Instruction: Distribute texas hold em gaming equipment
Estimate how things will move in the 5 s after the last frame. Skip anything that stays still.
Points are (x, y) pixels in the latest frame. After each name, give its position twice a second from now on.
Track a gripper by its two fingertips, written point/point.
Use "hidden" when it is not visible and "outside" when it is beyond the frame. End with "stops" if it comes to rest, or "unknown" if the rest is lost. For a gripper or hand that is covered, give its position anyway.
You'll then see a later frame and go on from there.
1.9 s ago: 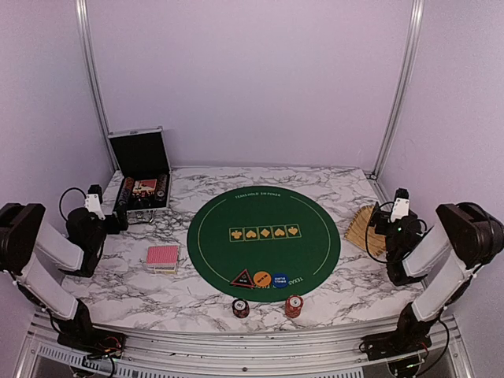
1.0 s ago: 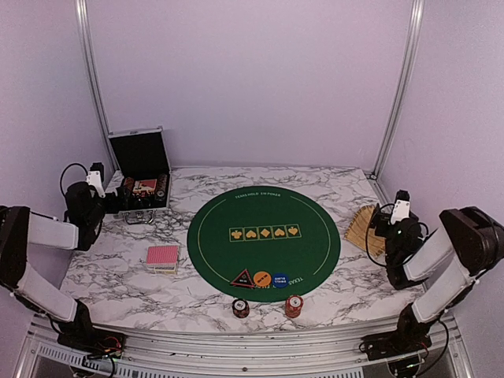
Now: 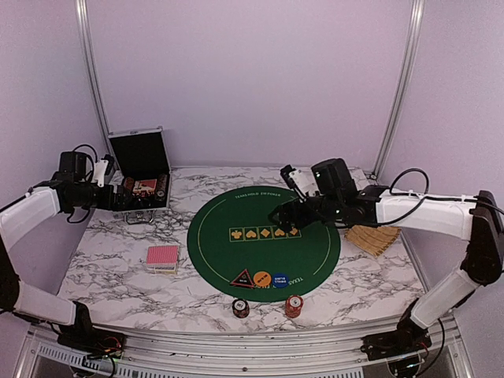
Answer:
triangular all-in marker: (243, 280) (243, 280) (243, 280) (243, 280) (242, 279) (237, 274) (221, 257) (209, 243) (206, 239) stops
robot's right gripper: (269, 217)/(292, 206) (245, 274)/(260, 259) (240, 282)/(251, 269) (238, 287)/(248, 274) (246, 291)/(253, 280) (244, 283)/(249, 277) (226, 264)/(231, 259) (211, 251)/(217, 246) (212, 246)/(232, 232) (256, 277)/(279, 257) (263, 288)/(282, 268)

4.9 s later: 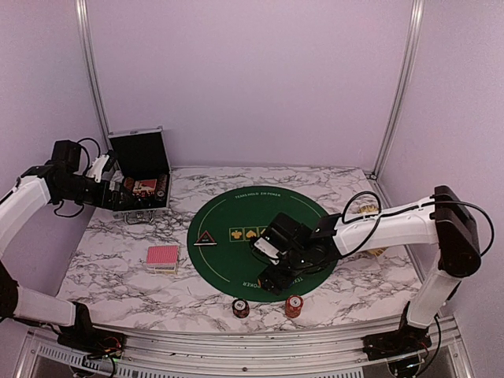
orange big blind button: (267, 280) hidden hidden hidden (272, 263) hidden (267, 260) hidden hidden hidden (268, 211)
robot's right gripper: (263, 287)/(282, 268) (262, 290)/(278, 273) (262, 286)/(273, 275) (262, 271)/(272, 262) (259, 260)/(275, 248) (265, 276)/(282, 263) (266, 269)/(278, 262) (259, 251)/(270, 247) (265, 224)/(275, 222) (265, 216)/(275, 214) (268, 231)/(292, 223)

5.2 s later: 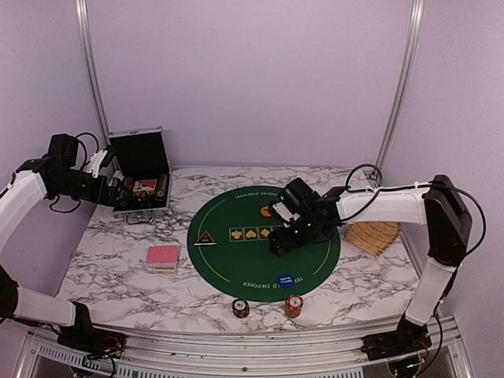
blue small blind button: (286, 280) (286, 280) (287, 280) (295, 280) (298, 280) hidden hidden hidden hidden hidden hidden
red poker chips: (295, 302) (295, 302) (295, 302) (295, 302) (295, 302) (295, 302) (295, 302) (294, 302) (293, 299) (279, 290) (245, 272)
robot's right gripper: (271, 250)/(294, 239) (272, 279)/(291, 265) (277, 281)/(293, 268) (286, 279)/(301, 267) (285, 273)/(308, 256) (282, 302)/(302, 281) (284, 308)/(299, 292) (286, 309)/(298, 297) (290, 308)/(298, 299) (284, 300)/(293, 291) (227, 265)/(237, 257)

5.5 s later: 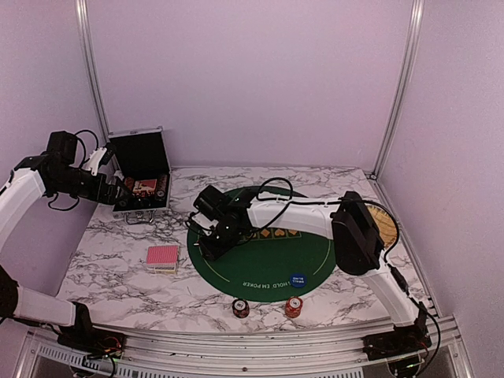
red poker chips: (294, 305) (294, 305) (294, 305) (294, 305) (294, 305) (294, 305) (294, 305) (294, 305) (294, 305) (293, 303) (283, 278)
robot's right gripper: (205, 258)/(214, 252) (203, 261)/(212, 254) (201, 260)/(214, 251) (234, 256)/(252, 242) (284, 296)/(305, 279) (284, 313)/(302, 295) (286, 312)/(301, 297) (287, 311)/(298, 300) (287, 312)/(298, 300) (288, 310)/(297, 301) (279, 293)/(289, 284)

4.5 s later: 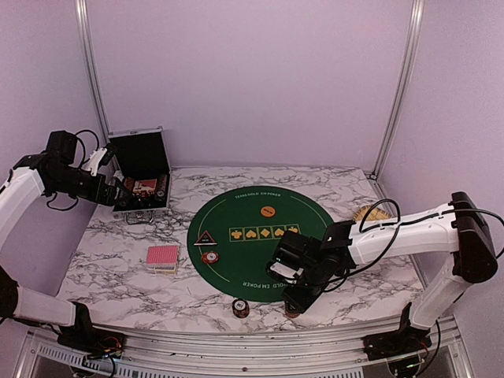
red poker chips: (294, 304) (284, 279) (281, 239) (283, 211) stops
robot's right gripper: (289, 310)/(297, 302) (280, 296)/(289, 287) (272, 234)/(283, 229) (276, 211)/(286, 209) (279, 213)/(288, 211) (280, 212)/(294, 209) (282, 205)/(298, 200) (282, 287)/(305, 269) (281, 313)/(303, 295) (283, 315)/(298, 301) (288, 312)/(297, 303)

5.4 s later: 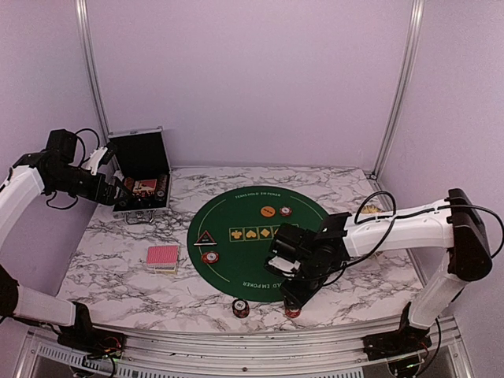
red poker chips: (292, 300) (307, 284) (317, 272) stops
robot's right gripper: (287, 306)/(297, 297) (302, 270)/(312, 265) (310, 274)/(320, 269) (309, 273)/(323, 266) (281, 256)/(299, 244) (233, 302)/(251, 280) (232, 314)/(246, 292) (234, 313)/(244, 297) stops

